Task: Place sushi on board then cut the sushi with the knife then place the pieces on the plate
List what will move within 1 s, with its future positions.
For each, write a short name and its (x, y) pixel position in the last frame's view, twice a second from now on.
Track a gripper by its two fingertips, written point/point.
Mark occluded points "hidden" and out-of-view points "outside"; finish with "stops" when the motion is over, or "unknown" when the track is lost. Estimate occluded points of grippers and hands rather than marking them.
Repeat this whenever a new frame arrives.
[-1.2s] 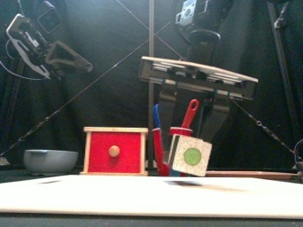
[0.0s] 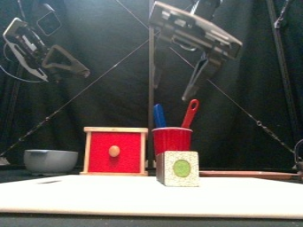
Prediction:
robot's right gripper: (159, 95)/(193, 107) (162, 50)/(184, 64) (176, 71)/(182, 76)

